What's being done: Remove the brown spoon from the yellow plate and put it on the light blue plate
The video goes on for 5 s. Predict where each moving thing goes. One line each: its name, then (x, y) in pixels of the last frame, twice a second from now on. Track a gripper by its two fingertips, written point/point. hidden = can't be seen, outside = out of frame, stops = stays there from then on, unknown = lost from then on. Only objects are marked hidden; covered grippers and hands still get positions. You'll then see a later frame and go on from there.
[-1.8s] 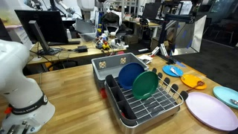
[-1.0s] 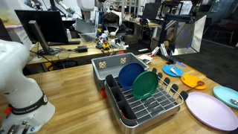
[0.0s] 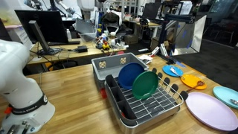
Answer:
gripper: outside outside outside outside outside outside/(225, 58) (227, 68)/(210, 62) (212, 71)/(197, 64) (212, 70)/(197, 64) (212, 74)/(199, 67) (207, 83)/(194, 75)

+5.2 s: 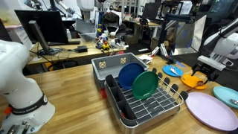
brown spoon: (196, 86) (196, 86) (196, 86) (195, 86) (195, 85) (194, 85) (193, 83) (193, 75) (200, 74) (205, 77) (206, 77)
gripper: (205, 84)/(193, 76) (204, 87)/(192, 80) (205, 88)/(193, 81) (202, 88)/(194, 83) (201, 88)/(194, 83) (198, 86)/(195, 84) (197, 85)/(195, 84) (195, 75)/(194, 74) (203, 75)/(202, 74) (210, 79)/(209, 78) (210, 79)/(209, 78)

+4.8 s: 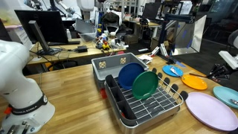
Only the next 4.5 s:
brown spoon: (206, 77) (206, 77) (213, 81) (215, 83) (215, 84) (219, 86) (222, 88) stops
gripper: (210, 79)/(209, 78) (210, 79)/(210, 78) (217, 83)/(217, 83) (218, 86)/(218, 86) (218, 86)/(218, 86) (223, 89)/(222, 88) (226, 91)/(226, 91) (227, 92)/(227, 91) (229, 93)/(227, 88) (228, 89)/(225, 82)

